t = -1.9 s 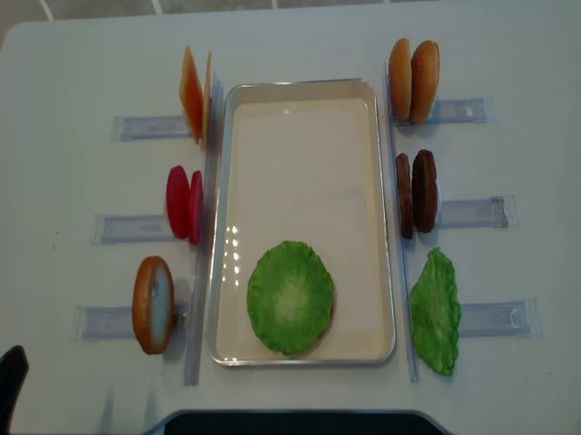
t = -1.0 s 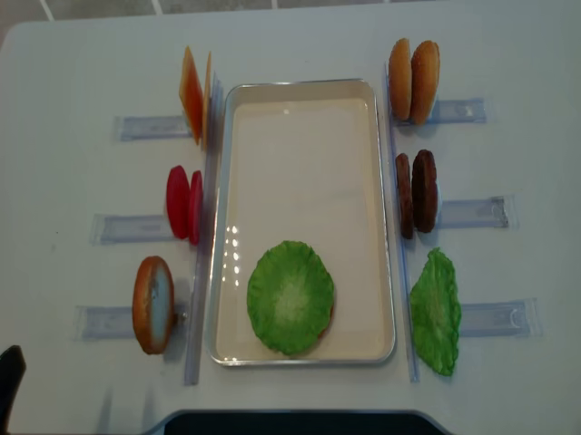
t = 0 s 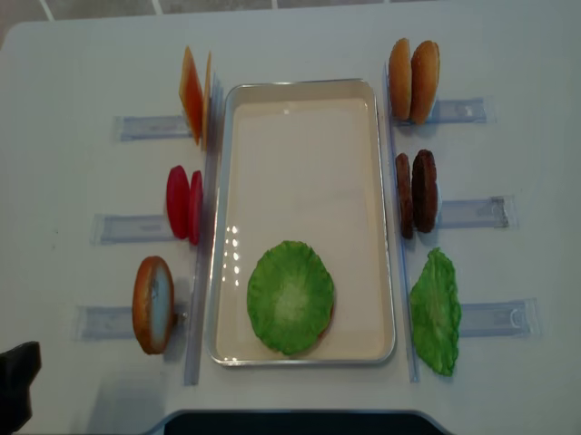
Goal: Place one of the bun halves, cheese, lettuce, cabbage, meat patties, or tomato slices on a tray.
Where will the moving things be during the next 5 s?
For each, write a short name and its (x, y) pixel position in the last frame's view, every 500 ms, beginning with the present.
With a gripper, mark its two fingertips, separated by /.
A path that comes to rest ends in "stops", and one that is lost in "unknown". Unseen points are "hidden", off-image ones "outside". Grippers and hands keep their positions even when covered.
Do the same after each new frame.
red tomato slice: (195, 208) (195, 208) (195, 208) (195, 208) (195, 208) (195, 208) (195, 208) (195, 208) (195, 208) (193, 208) (203, 174)
black robot gripper: (37, 344)/(0, 355) (55, 287)/(11, 295) (76, 226)/(28, 233) (104, 170)/(61, 178) (138, 171)/(97, 179) (178, 184)/(137, 188) (219, 196)/(178, 198) (220, 209)/(181, 208) (215, 216)/(185, 212) (198, 214)/(191, 212) (201, 178)/(192, 176)

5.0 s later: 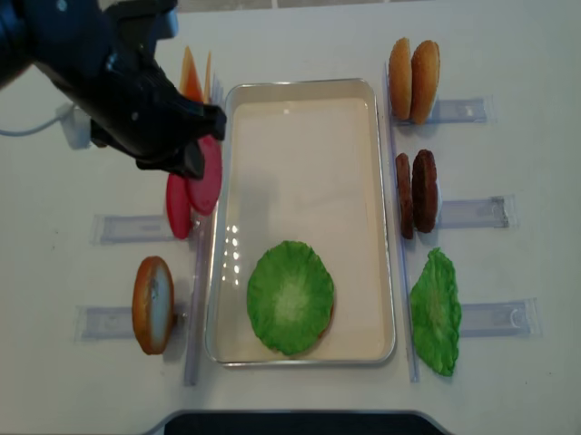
red tomato slice: (203, 174) (266, 192) (287, 237) (298, 281) (299, 295) (298, 300) (297, 298) (294, 296) (290, 295) stops
black robot gripper: (201, 178)/(192, 176) (260, 196)/(252, 200) (279, 240)/(272, 243) (291, 281)/(284, 283) (293, 294)/(286, 295) (293, 298)/(286, 300) (293, 296)/(285, 298) (295, 288)/(282, 295) (290, 266)/(270, 276) (253, 227)/(228, 230) (186, 192)/(154, 191)

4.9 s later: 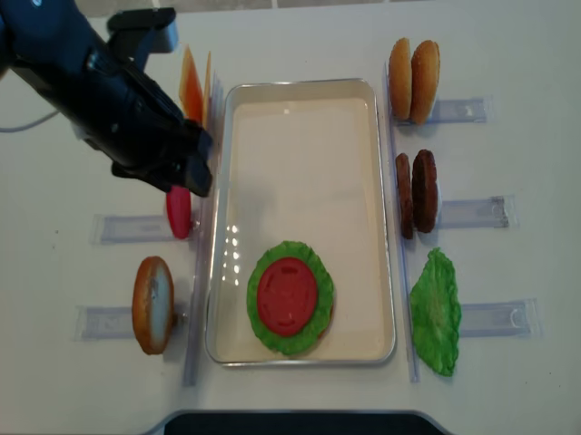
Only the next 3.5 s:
black robot gripper: (207, 193)/(178, 190) (118, 191)/(80, 192) (61, 231)/(15, 236) (47, 298)/(6, 306) (28, 320)/(3, 327) (10, 342)/(0, 347) stops

